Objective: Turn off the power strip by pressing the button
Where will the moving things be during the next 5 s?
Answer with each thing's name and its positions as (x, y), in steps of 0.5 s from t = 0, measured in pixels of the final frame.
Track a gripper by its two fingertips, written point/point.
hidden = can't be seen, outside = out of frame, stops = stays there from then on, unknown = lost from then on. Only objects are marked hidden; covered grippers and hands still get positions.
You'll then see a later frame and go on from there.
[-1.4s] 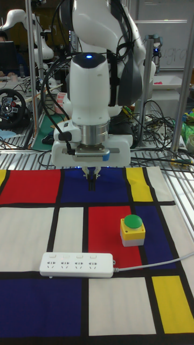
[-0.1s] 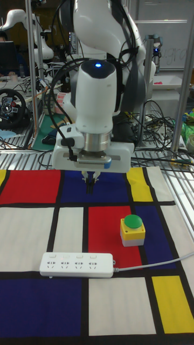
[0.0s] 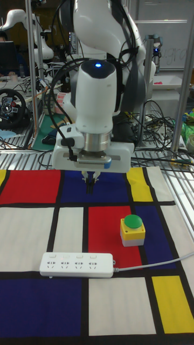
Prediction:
robot gripper: (88, 193)/(91, 194) (87, 196)/(90, 196) (86, 198)/(90, 199) (86, 200)/(89, 200) (86, 200)/(89, 200) (85, 201)/(88, 201) (83, 204)/(86, 204) (81, 207)/(84, 208) (78, 216)/(81, 216) (77, 224)/(80, 224) (76, 232)/(80, 232)

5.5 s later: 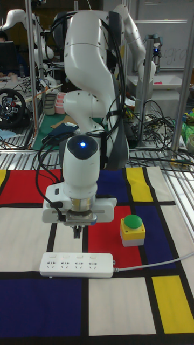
robot gripper: (75, 238)/(79, 238) (73, 243)/(76, 243) (70, 248)/(74, 248) (69, 250)/(72, 250) (68, 251)/(71, 251) (68, 250)/(72, 250) (68, 250)/(72, 250) (67, 249)/(71, 250) (66, 249)/(70, 250) (66, 250)/(69, 251) (65, 251)/(69, 252)

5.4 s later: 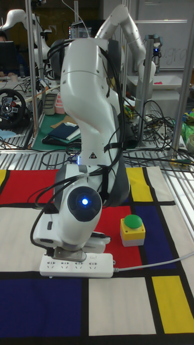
robot gripper: (65, 252)/(69, 253) (65, 253)/(69, 253) (65, 254)/(68, 254) (65, 255)/(68, 255) (65, 254)/(68, 254) (66, 250)/(69, 250) (66, 245)/(70, 246) (68, 240)/(71, 240) (72, 224)/(76, 225) (74, 213)/(78, 213) (74, 207)/(78, 207)

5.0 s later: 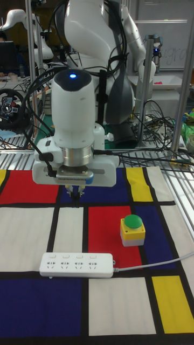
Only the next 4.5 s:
robot gripper: (74, 207)/(78, 207) (75, 207)/(79, 207) (76, 207)/(80, 207) (77, 206)/(81, 207) (75, 195)/(79, 195) (75, 185)/(78, 186) (77, 184)/(80, 184) (79, 182)/(82, 182) (82, 181)/(86, 181) (87, 181)/(90, 181)

